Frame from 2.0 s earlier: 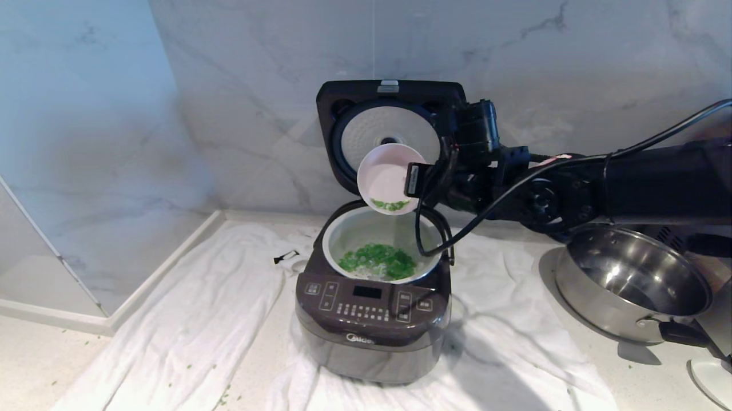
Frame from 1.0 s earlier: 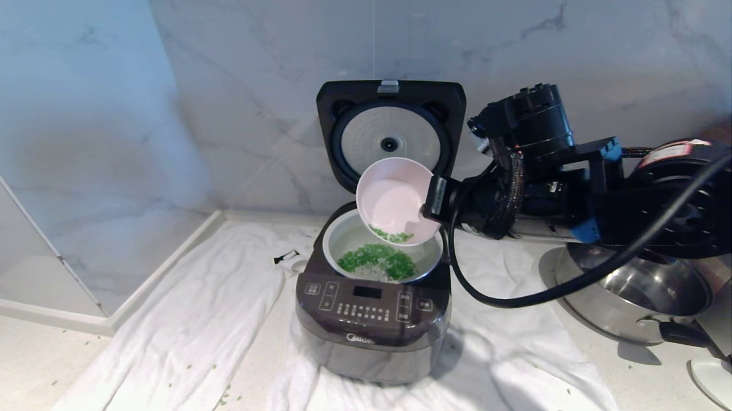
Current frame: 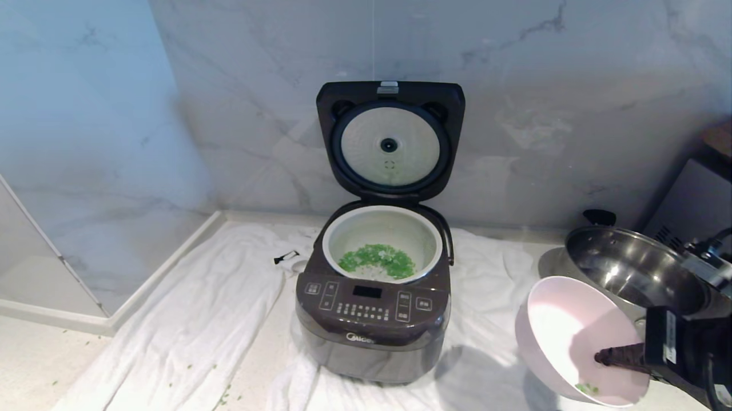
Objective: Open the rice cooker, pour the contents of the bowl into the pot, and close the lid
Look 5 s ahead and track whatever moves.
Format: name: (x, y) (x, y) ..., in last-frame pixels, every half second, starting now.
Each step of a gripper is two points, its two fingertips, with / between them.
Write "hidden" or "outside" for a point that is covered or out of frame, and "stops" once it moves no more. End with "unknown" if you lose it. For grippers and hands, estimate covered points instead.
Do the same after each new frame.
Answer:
pink bowl: (583, 342) (606, 353) (590, 365) (596, 387) (641, 400) (671, 407) (682, 407) (693, 407) stops
robot's right gripper: (613, 372)/(614, 373) (649, 381)/(650, 382) (617, 402)/(619, 403) outside outside outside outside outside outside outside (723, 346)/outside

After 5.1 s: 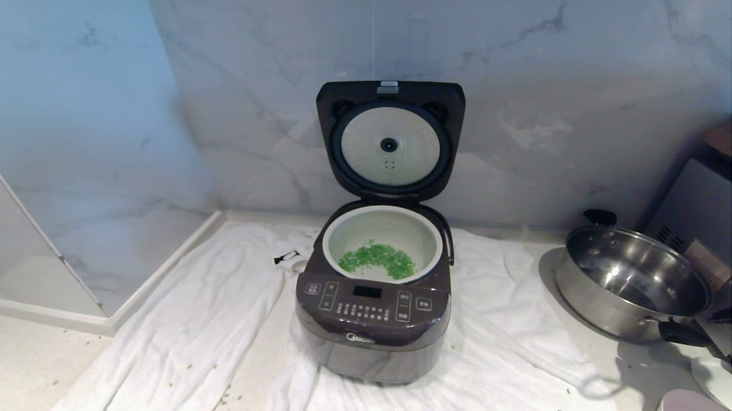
robot's right gripper: (723, 330)/outside (724, 224)/(725, 224) (633, 151)/(633, 151) (572, 123)/(572, 124) (535, 93)/(535, 94) (513, 93)/(513, 93) (478, 96)/(478, 96) (477, 90)/(477, 90) (488, 84)/(488, 84) (501, 81)/(500, 81) (473, 114)/(473, 115)

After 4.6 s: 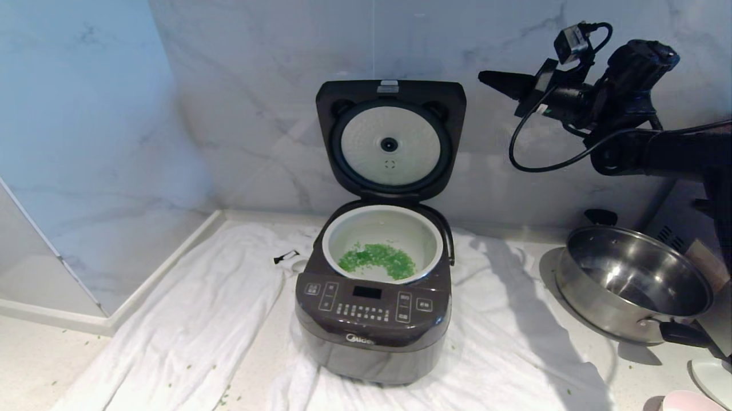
rice cooker lid: (390, 140) (390, 141) (388, 146) (385, 157) (382, 175) (380, 199) (378, 222) (376, 238) stops
robot's right gripper: (495, 91)/(494, 91) (468, 116)/(468, 116) (456, 122)/(456, 122) (453, 154)/(453, 155) (438, 170)/(438, 170) (430, 197)/(430, 197) (423, 222)/(424, 223) (422, 244)/(422, 245) (426, 255)/(426, 255) (429, 241)/(430, 241) (430, 245)/(431, 245)

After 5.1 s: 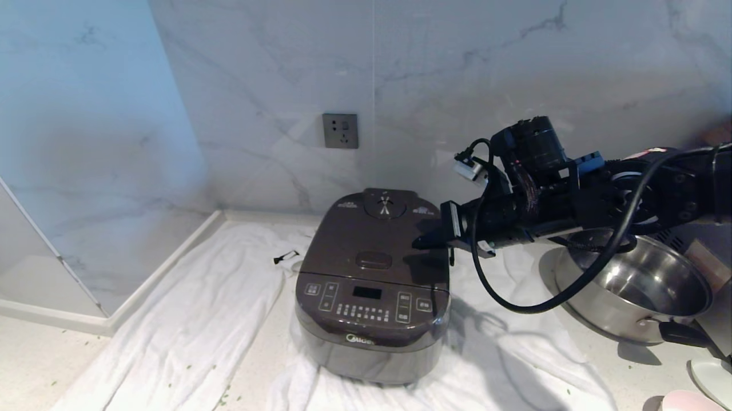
robot's right gripper: (430, 256)/(431, 256) (436, 288)/(437, 288) (431, 313)/(432, 313) (437, 323)/(438, 323) (442, 328)/(443, 328) (441, 320)/(442, 320) (473, 254)/(474, 254) (556, 215)/(557, 215) outside outside outside

